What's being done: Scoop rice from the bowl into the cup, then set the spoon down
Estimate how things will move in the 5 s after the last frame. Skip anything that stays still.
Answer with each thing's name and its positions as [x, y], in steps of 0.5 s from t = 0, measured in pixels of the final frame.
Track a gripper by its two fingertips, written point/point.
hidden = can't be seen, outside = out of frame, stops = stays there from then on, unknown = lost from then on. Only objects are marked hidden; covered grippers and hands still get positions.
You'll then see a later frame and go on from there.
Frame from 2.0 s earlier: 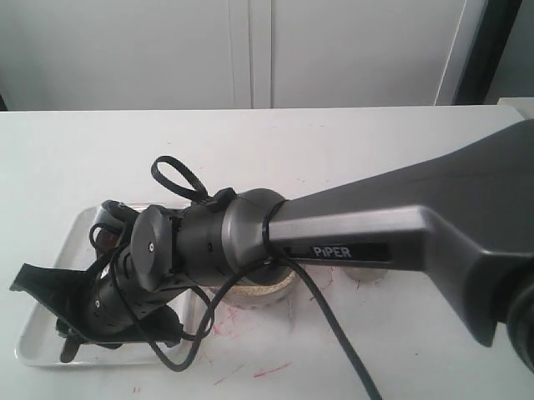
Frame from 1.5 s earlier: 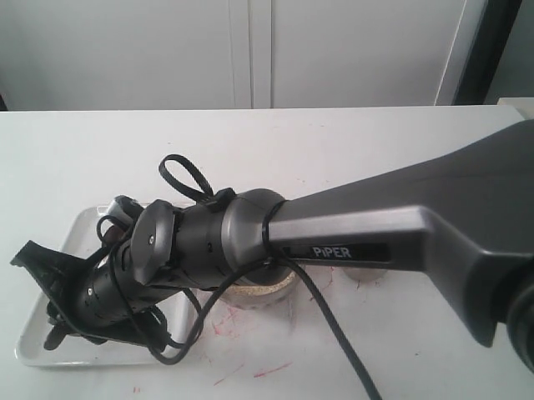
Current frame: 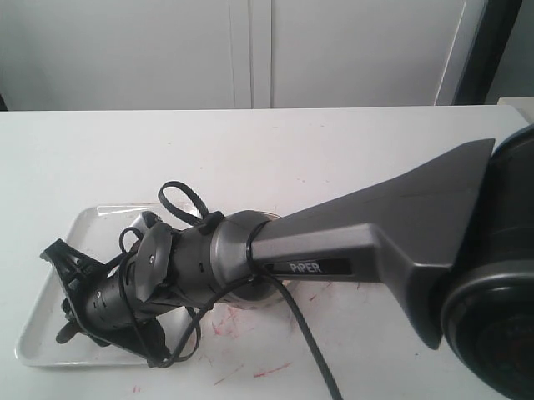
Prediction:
robot's right gripper: [72, 316]/[83, 327] [66, 310]/[89, 333] [55, 295]/[74, 311] [17, 167]/[17, 167] outside outside outside outside outside [471, 321]/[471, 321] [423, 398]/[423, 398]

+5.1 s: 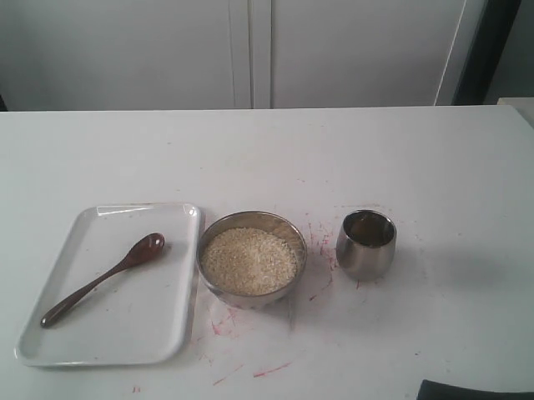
robot's right gripper: [423, 398]/[423, 398] outside outside [456, 350]/[456, 349] [531, 311]/[532, 311] outside outside outside outside outside outside

